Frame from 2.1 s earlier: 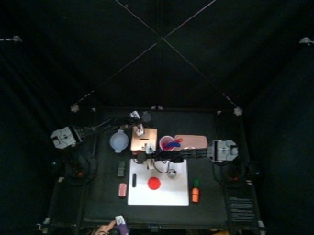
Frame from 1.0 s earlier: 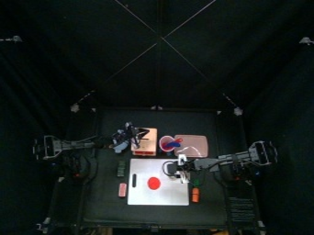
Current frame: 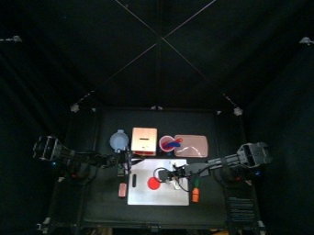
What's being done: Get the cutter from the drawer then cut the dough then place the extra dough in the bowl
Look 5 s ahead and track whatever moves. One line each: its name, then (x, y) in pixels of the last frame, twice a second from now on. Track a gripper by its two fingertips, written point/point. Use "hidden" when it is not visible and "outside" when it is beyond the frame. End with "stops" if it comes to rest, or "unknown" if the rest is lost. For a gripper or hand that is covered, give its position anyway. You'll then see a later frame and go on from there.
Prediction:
left gripper: (145, 158)/(145, 160) (144, 172)/(144, 174) (146, 174)/(146, 176) (149, 176)/(148, 179) (150, 176)/(149, 181) (150, 176)/(150, 183) (148, 174)/(147, 184) (145, 173)/(144, 183) (143, 172)/(142, 181) stops
right gripper: (164, 175)/(165, 178) (154, 180)/(155, 183) stops

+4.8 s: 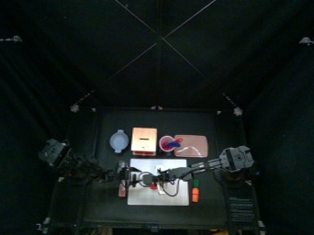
left gripper: (142, 172)/(141, 181) (142, 172)/(141, 181) (143, 172)/(142, 181) (147, 175)/(146, 185) (149, 177)/(148, 187) (151, 177)/(150, 187) (152, 178)/(150, 187) (153, 177)/(151, 187) (153, 181)/(152, 189) stops
right gripper: (153, 181)/(153, 184) (153, 181)/(153, 184) (153, 180)/(154, 184) (153, 178)/(155, 185) (156, 176)/(158, 185) (157, 176)/(159, 186) (156, 177)/(159, 187) (156, 177)/(158, 188) (156, 180)/(157, 186) stops

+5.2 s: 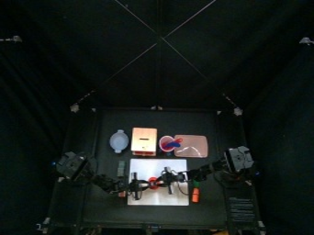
left gripper: (151, 183)/(151, 187) (151, 183)/(151, 186) (151, 183)/(151, 186) (151, 182)/(151, 186) (151, 181)/(150, 187) (151, 179)/(152, 190) (149, 178)/(150, 187) (148, 178)/(147, 181) (149, 179)/(149, 180) (150, 180)/(150, 182) (150, 181)/(150, 183)

